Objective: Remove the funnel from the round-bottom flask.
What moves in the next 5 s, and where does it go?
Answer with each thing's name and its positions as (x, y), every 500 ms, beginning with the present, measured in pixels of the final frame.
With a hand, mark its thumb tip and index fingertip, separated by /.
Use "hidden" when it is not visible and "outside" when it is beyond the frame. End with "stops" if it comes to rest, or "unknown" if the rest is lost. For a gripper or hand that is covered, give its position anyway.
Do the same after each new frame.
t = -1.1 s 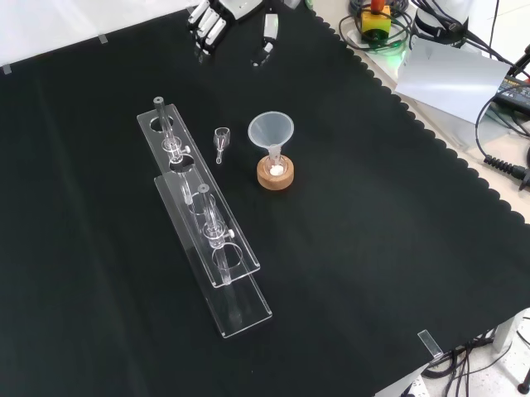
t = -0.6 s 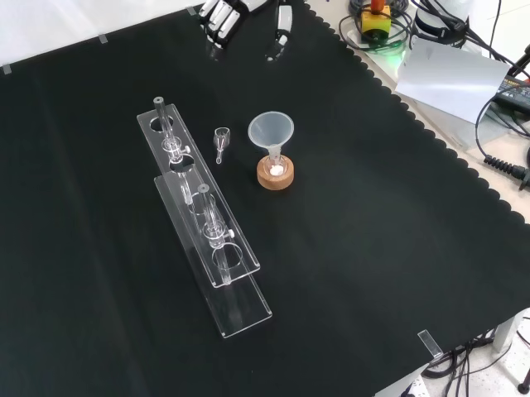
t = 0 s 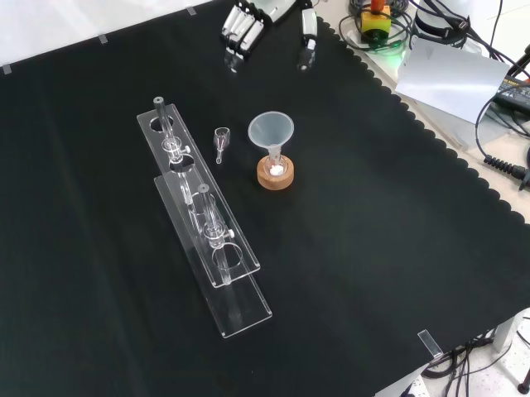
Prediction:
translucent plastic funnel: (272, 135) (272, 135) (272, 135) (272, 135) (272, 135) (272, 135) (272, 135) (272, 135) (272, 135) (271, 128) (270, 119)
five-fingered robot hand: (302, 68)/(234, 70) (321, 93)/(250, 108) (320, 104)/(249, 121) (318, 114)/(247, 134) (317, 123)/(246, 145) (317, 127)/(247, 152) (316, 130)/(247, 156) (313, 129)/(243, 158) (307, 130)/(244, 158) (305, 124)/(244, 150) (304, 115)/(244, 139)

